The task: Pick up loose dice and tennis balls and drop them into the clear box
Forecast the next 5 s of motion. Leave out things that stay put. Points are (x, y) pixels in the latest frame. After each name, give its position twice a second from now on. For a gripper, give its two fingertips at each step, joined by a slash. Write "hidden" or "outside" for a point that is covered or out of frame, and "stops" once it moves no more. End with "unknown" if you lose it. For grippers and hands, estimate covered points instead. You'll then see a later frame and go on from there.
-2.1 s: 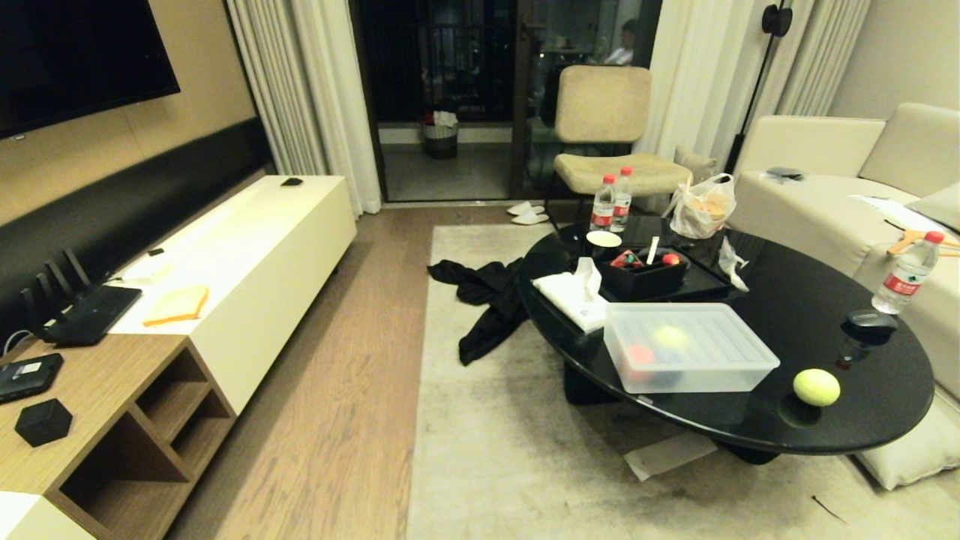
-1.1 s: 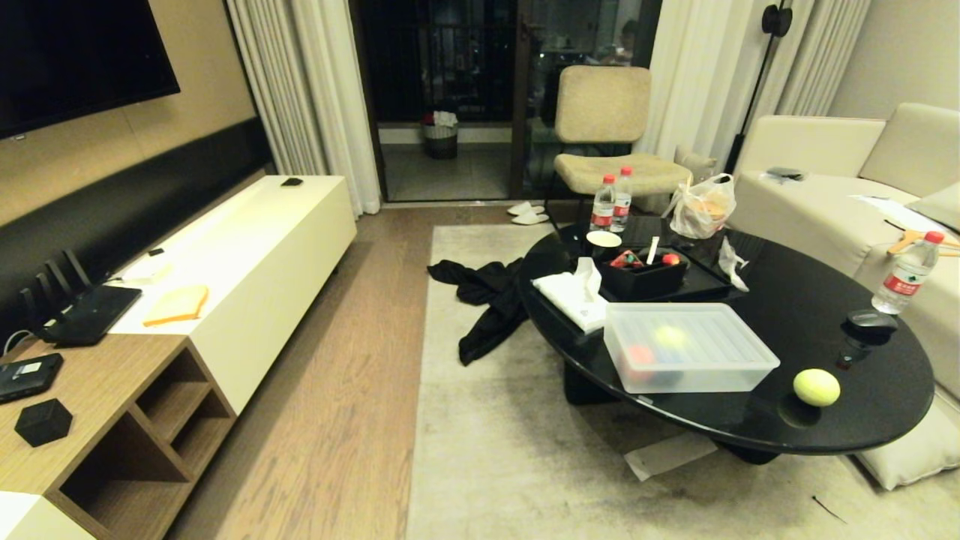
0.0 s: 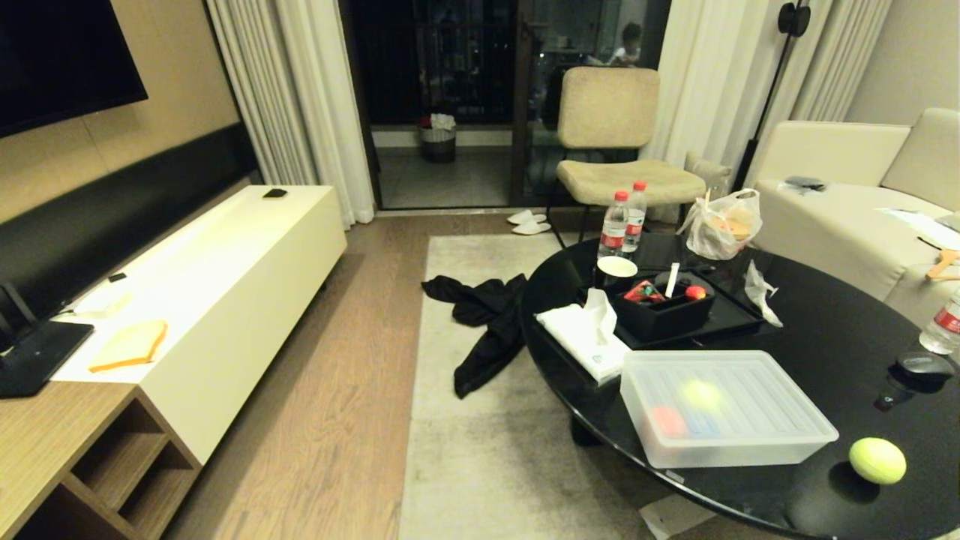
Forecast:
clear ribbed plastic lid: (723, 396) (740, 423) (746, 432) stops
clear plastic box: (718, 413) (735, 440) (741, 449) stops
yellow tennis ball: (878, 461) (903, 492) (912, 503) stops
robot's right gripper: outside outside outside outside outside outside outside outside outside outside (945, 367)/(947, 367)

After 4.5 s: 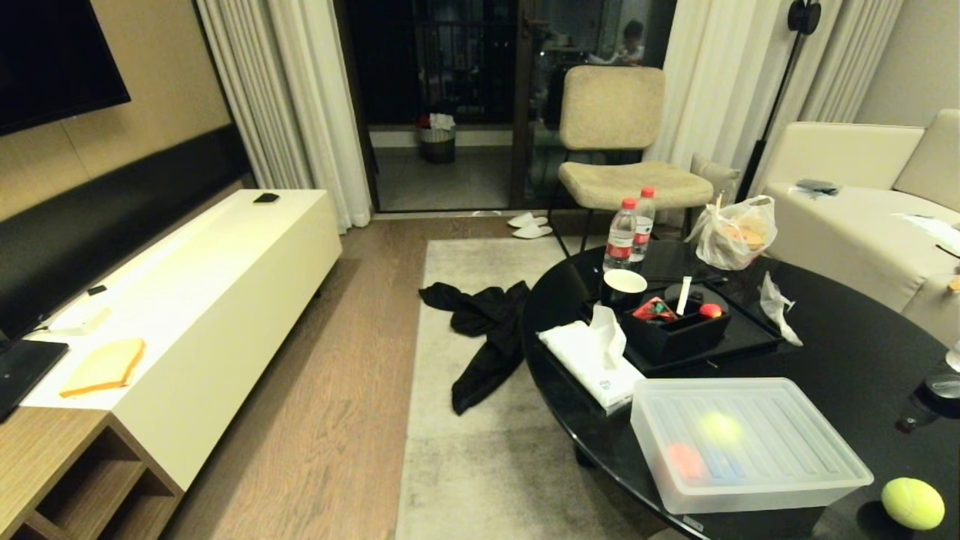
robot's right gripper: outside (942, 366)/(943, 366) (917, 370)/(918, 370) (885, 376)/(887, 376) (842, 385)/(877, 392) (816, 389)/(871, 400) (794, 389)/(854, 401) (793, 392)/(857, 404) (795, 401)/(860, 415) stops

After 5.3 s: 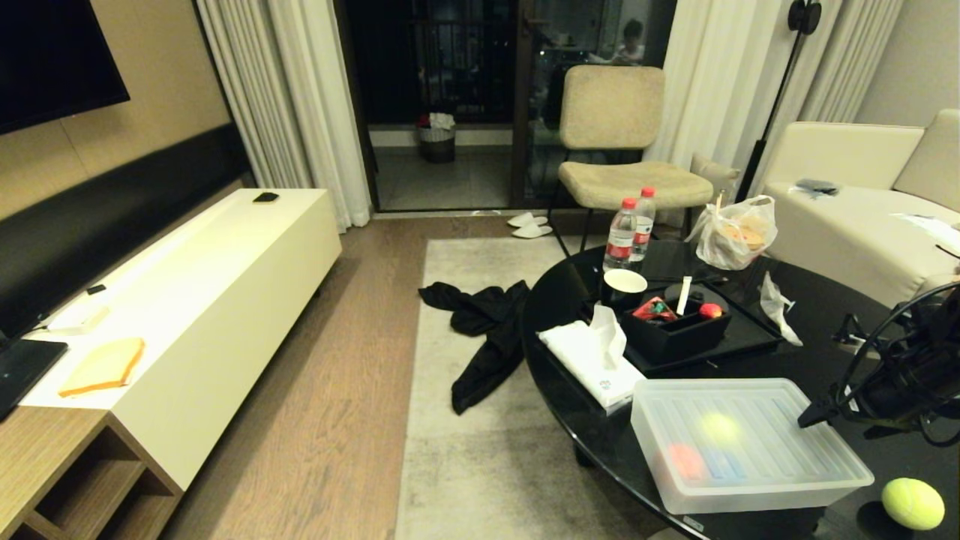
clear ribbed plastic lid: (746, 432) (746, 432) (753, 424) (754, 415) (756, 406) (758, 397) (762, 392) (773, 389) (827, 394) (881, 400) (933, 396)
robot's right gripper: (799, 407)/(867, 421) (815, 409)/(850, 416) (829, 408)/(831, 409) (833, 390)/(836, 391) (839, 376)/(842, 376) (847, 364)/(850, 364) (853, 354)/(855, 355) (869, 349)/(871, 350) (922, 337)/(924, 338) outside outside

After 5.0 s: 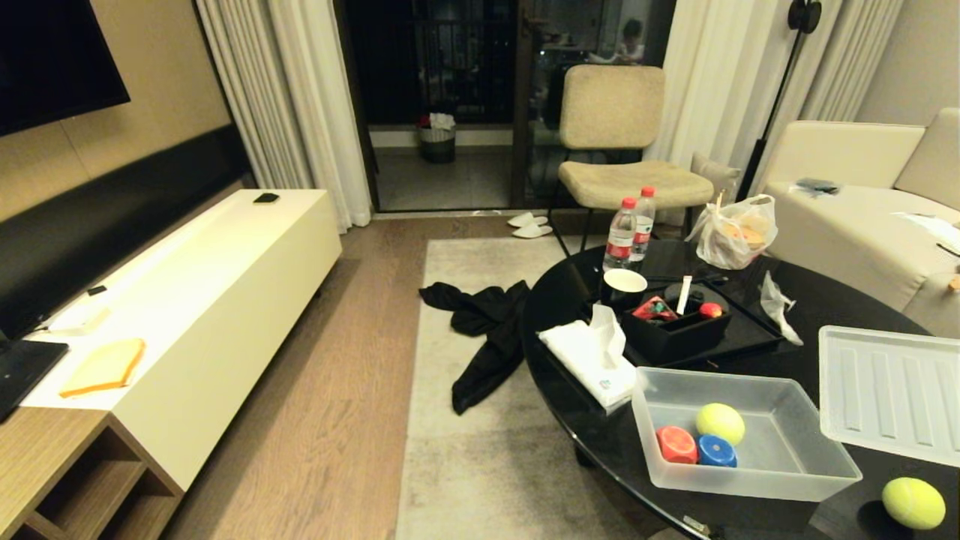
clear ribbed plastic lid: (933, 396) (954, 389) (958, 355) (949, 364) (939, 372) (932, 377) (922, 390) (914, 404) (906, 414) (892, 422) (887, 428)

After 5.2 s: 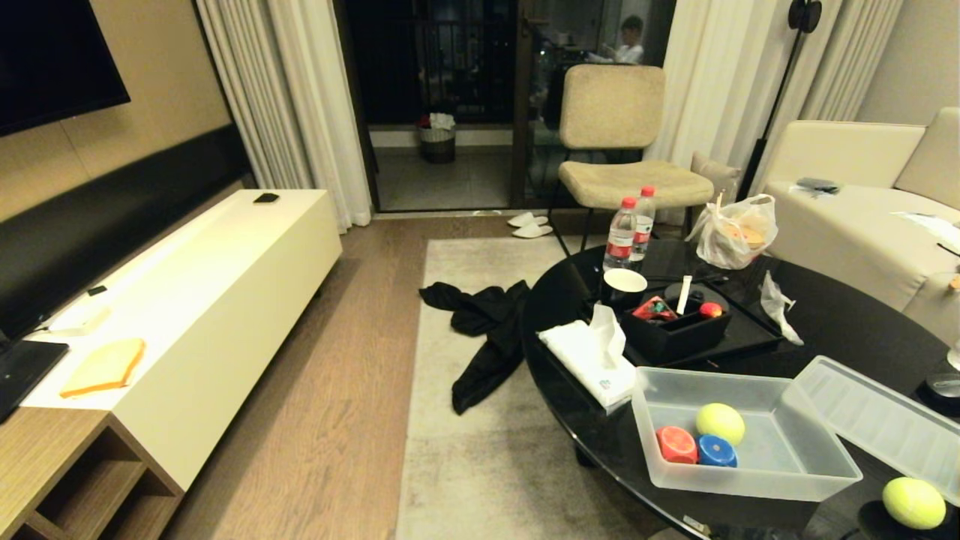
robot's right gripper: outside outside (958, 462)/outside outside outside outside outside outside (908, 397)/outside (881, 411)/outside (869, 424)/(955, 470)

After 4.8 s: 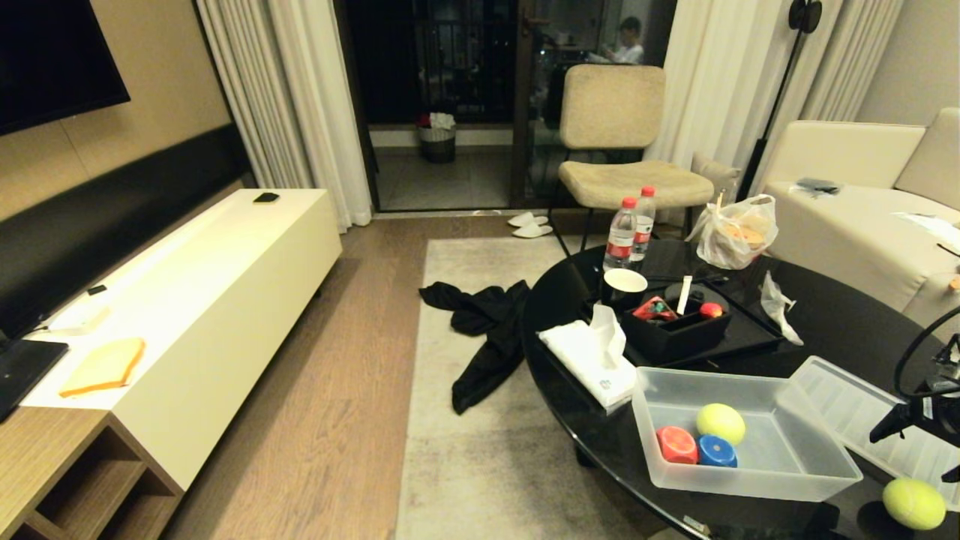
yellow tennis ball: (912, 503) (912, 503) (912, 503) (912, 503) (912, 503) (911, 502) (911, 501) (913, 498) (930, 477) (944, 434) (903, 366)
robot's right gripper: (872, 420)/(956, 465) (870, 426)/(958, 473) (872, 437)/outside (874, 452)/outside (868, 457)/(958, 507) (865, 460)/(955, 511) (870, 465)/(945, 507) (880, 469)/(928, 497) (907, 453)/(956, 481) (939, 409)/outside (883, 340)/(929, 363)

